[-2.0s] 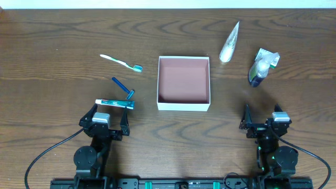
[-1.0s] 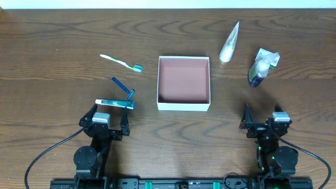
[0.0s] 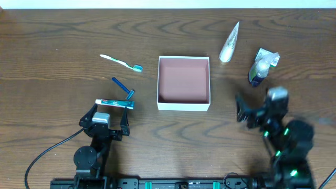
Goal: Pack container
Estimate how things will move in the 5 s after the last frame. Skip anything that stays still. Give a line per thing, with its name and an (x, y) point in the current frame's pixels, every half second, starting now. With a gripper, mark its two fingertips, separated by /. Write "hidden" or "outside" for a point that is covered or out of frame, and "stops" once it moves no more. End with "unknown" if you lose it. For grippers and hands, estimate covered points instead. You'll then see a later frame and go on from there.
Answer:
white cosmetic tube: (229, 45) (229, 45) (229, 45) (229, 45) (228, 44) (221, 44) (212, 44) (203, 45) (185, 59) (172, 60) (170, 57)
robot's right gripper: (238, 94)/(266, 88) (219, 40)/(244, 27) (216, 39)/(243, 33) (218, 36)/(244, 36) (229, 35)/(237, 36) (233, 35)/(233, 35) (246, 25)/(246, 25) (213, 37)/(213, 37) (189, 51)/(189, 51) (175, 51)/(175, 51) (173, 49)/(173, 49)

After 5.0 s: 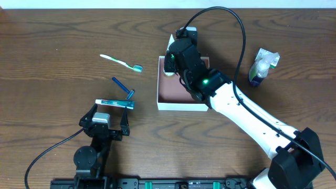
white cosmetic tube: (170, 57) (169, 60) (166, 60) (165, 62) stops
clear pump bottle with blue liquid: (260, 70) (260, 70) (260, 70) (260, 70) (260, 70) (260, 70) (260, 70) (259, 70) (258, 71) (257, 71) (252, 75)
robot's right gripper: (173, 49)/(173, 49) (172, 52)/(172, 52) (163, 49)/(172, 50) (159, 45)/(170, 44) (218, 33)/(244, 37) (263, 43)/(288, 60) (265, 44)/(286, 60) (263, 51)/(273, 59) (263, 53)/(270, 58) (260, 56)/(269, 63) (261, 58)/(264, 60)

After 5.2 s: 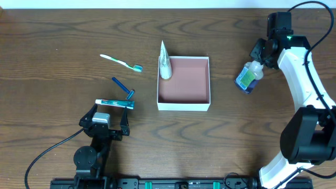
clear pump bottle with blue liquid: (250, 76) (237, 54) (201, 56) (186, 66) (181, 64) (178, 62) hidden (176, 60) stops
white box with pink interior: (184, 83) (184, 83) (184, 83) (184, 83) (185, 80) (185, 76) stops
robot's right gripper: (261, 55)/(264, 57) (249, 28)/(253, 30) (210, 35)/(214, 36) (198, 48)/(202, 50) (191, 47)/(194, 49) (189, 49)/(192, 52) (179, 44)/(189, 50) (166, 38)/(183, 45) (168, 31)/(187, 38) (208, 46)/(216, 48) (215, 63)/(215, 63)

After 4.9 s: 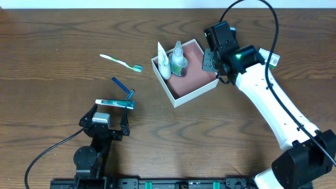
clear pump bottle with blue liquid: (178, 61) (178, 61) (178, 61) (179, 62) (181, 64) (183, 66) (183, 66) stops
white box with pink interior: (185, 73) (185, 73) (185, 73) (186, 74) (187, 76) (187, 79) (188, 80) stops
robot's right gripper: (216, 60)/(216, 60) (212, 78)/(212, 78) (211, 79)/(211, 79) (211, 79)/(211, 79) (213, 87)/(213, 87) (200, 94)/(200, 94) (194, 97)/(194, 97) (191, 98)/(191, 98) (191, 81)/(192, 81) (200, 69)/(201, 69) (199, 68)/(199, 68)

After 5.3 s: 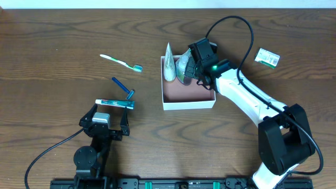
small green and white soap box: (267, 58) (267, 58) (267, 58) (267, 58) hidden (267, 58) (267, 58) hidden hidden (261, 68) (254, 70)
robot's right gripper: (195, 68)/(195, 68) (190, 70)/(190, 70) (195, 69)/(195, 69) (216, 48)/(230, 53) (263, 49)/(282, 66) (263, 40)/(283, 54) (255, 48)/(280, 44) (257, 58)/(279, 53) (255, 58)/(276, 57) (253, 64)/(270, 72) (246, 64)/(264, 77)

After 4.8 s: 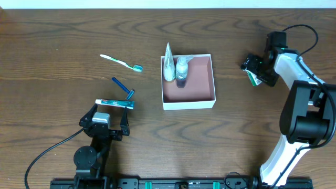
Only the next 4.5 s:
small green and white soap box: (254, 75) (255, 66) (255, 69) (252, 71) (245, 64) (217, 71) (191, 84) (191, 93) stops
robot's right gripper: (244, 69)/(263, 81) (245, 60)/(265, 69) (246, 66)/(265, 73) (243, 67)/(260, 75) (235, 55)/(251, 63) (201, 54)/(216, 60) (198, 63)/(203, 66) (197, 64)/(204, 68) (193, 75)/(200, 76) (183, 89)/(190, 87)

